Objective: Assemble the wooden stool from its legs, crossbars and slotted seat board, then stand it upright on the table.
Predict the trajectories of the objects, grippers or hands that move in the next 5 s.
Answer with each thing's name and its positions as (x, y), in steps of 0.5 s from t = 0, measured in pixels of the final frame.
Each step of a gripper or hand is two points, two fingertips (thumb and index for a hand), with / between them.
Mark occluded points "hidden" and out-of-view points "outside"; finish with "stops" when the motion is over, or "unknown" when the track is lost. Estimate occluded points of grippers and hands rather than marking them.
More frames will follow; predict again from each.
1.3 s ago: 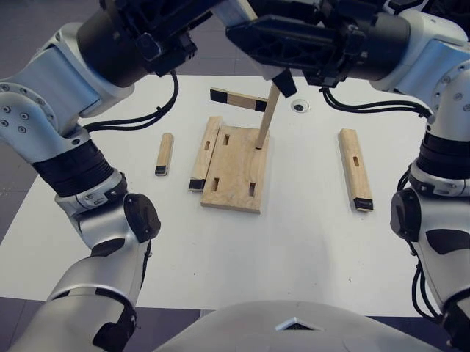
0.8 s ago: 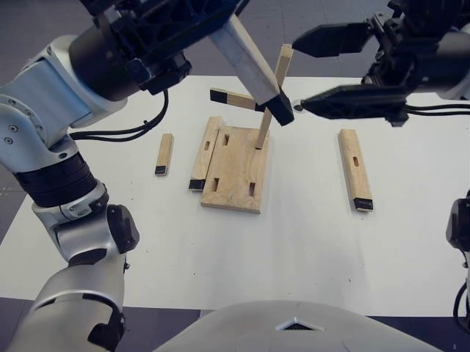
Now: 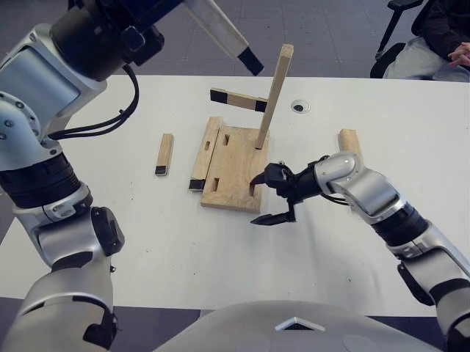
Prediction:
slotted wooden seat board: (236, 169) (255, 175) (274, 181) (290, 186) (292, 185) stops
long wooden leg: (273, 98) (285, 100) (297, 102) (306, 103) (306, 102) (306, 102) (308, 102) (311, 101) stops
short wooden crossbar with two taped ends: (239, 100) (251, 107) (263, 114) (273, 120) (274, 120) (274, 120) (275, 120) stops
long wooden leg: (187, 1) (180, 14) (173, 27) (167, 43) (175, 75) (199, 106) (216, 117) (231, 113) (230, 115) (226, 118) (225, 115)
left gripper: (220, 0)/(206, 0) (218, 12)/(205, 10) (216, 23)/(204, 20) (216, 44)/(206, 38) (233, 98)/(222, 88) (248, 131)/(238, 121) (257, 137)/(247, 128) (269, 135)/(257, 124) (267, 135)/(256, 125) (262, 137)/(251, 128) (264, 133)/(252, 124)
right gripper: (250, 221)/(250, 184) (280, 229)/(274, 191) (309, 237)/(298, 198) (330, 234)/(318, 194) (320, 198)/(314, 158) (307, 185)/(303, 144) (299, 186)/(295, 143) (293, 188)/(288, 144) (299, 200)/(293, 157) (307, 213)/(300, 173) (288, 200)/(295, 161)

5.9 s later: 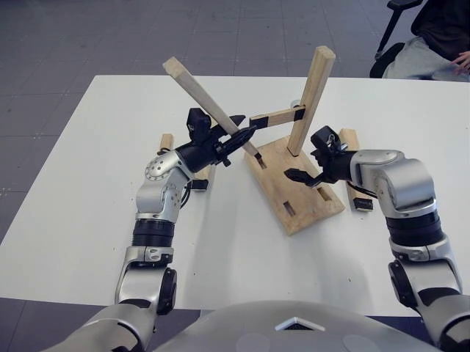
slotted wooden seat board: (293, 183) (293, 183) (290, 188) (289, 190) (288, 191) (286, 192) (284, 193) (284, 195) (282, 198) (283, 202) (283, 203)
long wooden leg: (311, 100) (311, 100) (306, 105) (303, 107) (301, 107) (298, 109) (296, 109) (295, 111) (297, 114) (301, 119) (302, 120)
short wooden crossbar with two taped ends: (277, 117) (277, 117) (273, 122) (270, 125) (267, 126) (265, 128) (263, 128) (262, 130) (263, 132) (267, 136) (267, 138)
long wooden leg: (211, 107) (212, 106) (211, 106) (213, 115) (218, 129) (219, 130) (216, 129) (218, 131) (224, 130) (228, 133) (229, 136)
left gripper: (257, 126)/(245, 116) (258, 126)/(247, 115) (256, 127)/(245, 115) (256, 136)/(244, 125) (256, 148)/(246, 137) (257, 149)/(246, 138) (254, 150)/(243, 138) (255, 154)/(245, 141) (258, 155)/(250, 143) (260, 160)/(253, 147) (261, 163)/(254, 149)
right gripper: (284, 172)/(311, 153) (285, 179)/(311, 161) (283, 186)/(308, 166) (282, 189)/(306, 168) (282, 190)/(305, 169) (280, 192)/(303, 170) (279, 193)/(302, 171) (278, 193)/(301, 171) (275, 192)/(298, 171) (274, 186)/(297, 167) (301, 126)/(313, 95)

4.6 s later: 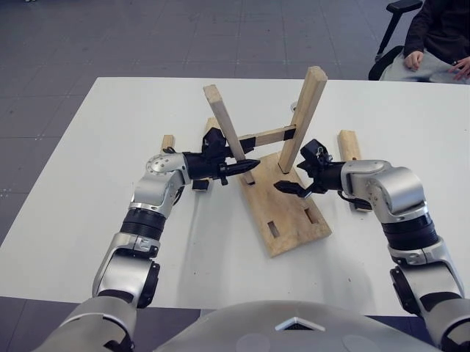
long wooden leg: (302, 120) (302, 120) (303, 119) (304, 119) (304, 118) (300, 112) (302, 115) (309, 122) (316, 130) stops
short wooden crossbar with two taped ends: (267, 137) (267, 138) (268, 138) (269, 137) (269, 137) (265, 134) (267, 134) (272, 140) (276, 145) stops
left gripper: (260, 161)/(253, 148) (261, 163)/(254, 149) (262, 163)/(256, 149) (262, 165)/(256, 150) (263, 163)/(256, 149) (260, 159)/(252, 146) (260, 159)/(253, 146) (259, 167)/(252, 149) (253, 179)/(247, 153) (197, 74)/(167, 39) (256, 9)/(226, 2)
right gripper: (274, 185)/(297, 166) (308, 111)/(317, 78) (232, 129)/(249, 113) (245, 150)/(256, 136) (316, 133)/(328, 123) (320, 120)/(330, 111) (291, 156)/(296, 144) (285, 185)/(286, 170) (289, 188)/(289, 173) (295, 217)/(297, 203) (287, 220)/(289, 206)

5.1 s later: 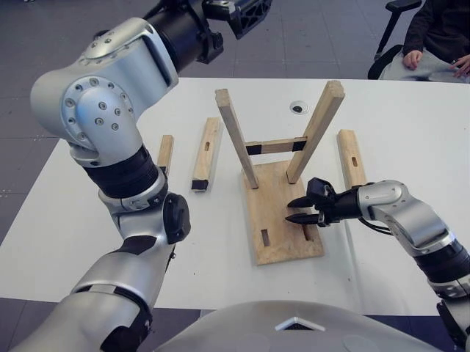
slotted wooden seat board: (283, 211) (283, 204) (283, 197) (281, 186) (279, 180) (276, 183) stops
long wooden leg: (316, 132) (310, 124) (304, 116) (298, 104) (296, 98) (297, 102) stops
short wooden crossbar with two taped ends: (276, 147) (273, 140) (270, 134) (266, 123) (264, 117) stops
long wooden leg: (237, 138) (235, 135) (233, 132) (230, 122) (228, 117) stops
short wooden crossbar with taped end: (164, 155) (164, 155) (164, 155) (164, 155) (164, 155) (164, 155) (165, 156) (165, 156) (139, 81) (112, 6) hidden
left gripper: (275, 0)/(246, 0) outside outside (144, 56)/(79, 56) (146, 104)/(91, 103) (163, 148)/(117, 148) (171, 165)/(132, 164) (170, 165)/(151, 164) (150, 82)/(129, 82) (149, 0)/(123, 0) (228, 0)/(206, 0)
right gripper: (285, 219)/(287, 205) (282, 205)/(285, 193) (279, 192)/(283, 181) (278, 178)/(285, 168) (309, 171)/(317, 161) (316, 189)/(323, 176) (308, 159)/(316, 145) (305, 138)/(315, 124) (301, 67)/(315, 61) (297, 0)/(316, 0) outside

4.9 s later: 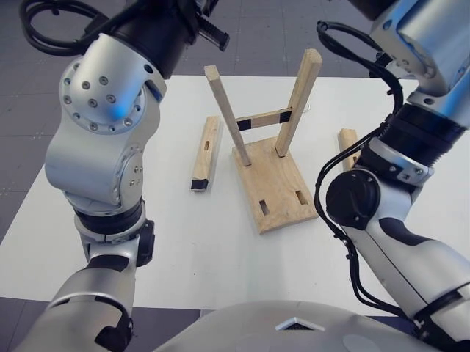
short wooden crossbar with taped end: hidden hidden hidden hidden (393, 94) (377, 143) stops
left gripper: (224, 0)/(202, 0) (246, 0)/(224, 0) outside outside outside outside outside outside outside outside outside
right gripper: outside outside outside outside (383, 82)/(401, 84) (371, 131)/(384, 134) (370, 129)/(383, 131) (370, 129)/(383, 132) (370, 130)/(383, 132) (367, 130)/(387, 133) (361, 130)/(399, 134)

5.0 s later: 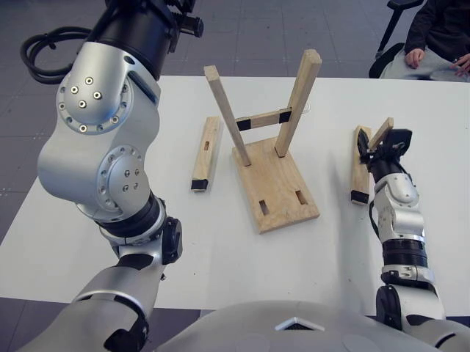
slotted wooden seat board: (275, 184) (275, 184) (275, 184) (275, 184) (275, 184) (275, 184) (275, 184) (275, 184) (275, 184) (272, 185) (256, 191)
long wooden leg: (297, 103) (297, 103) (297, 103) (297, 103) (297, 103) (297, 103) (297, 104) (297, 105) (297, 105) (297, 108) (298, 118)
short wooden crossbar with taped end: (377, 140) (378, 141) (378, 141) (379, 143) (378, 143) (375, 143) (378, 143) (379, 144) (367, 152) (356, 175) (349, 180)
long wooden leg: (361, 165) (361, 165) (361, 165) (361, 165) (361, 165) (361, 165) (361, 165) (360, 167) (353, 173) (347, 192) (360, 160)
left gripper: outside outside outside outside (191, 0)/(159, 0) (196, 0)/(163, 0) (197, 0)/(164, 0) (194, 34)/(164, 32) (205, 178)/(184, 165) (224, 200)/(207, 187) (215, 180)/(197, 169)
right gripper: (361, 130)/(399, 134) (368, 108)/(413, 112) (375, 87)/(428, 90) (377, 104)/(437, 108) (373, 146)/(433, 149) (357, 183)/(406, 184) (351, 180)/(390, 180) (354, 181)/(375, 181) (353, 191)/(372, 184) (361, 211)/(375, 195) (371, 173)/(385, 157)
hand on the left: (422, 59)/(417, 67) (422, 59)/(416, 67) (421, 59)/(416, 67) (408, 66)/(401, 72) (403, 74)/(394, 79) (437, 77)/(428, 82) (460, 77)/(452, 83) outside (464, 75)/(457, 79) (467, 79)/(461, 83) outside

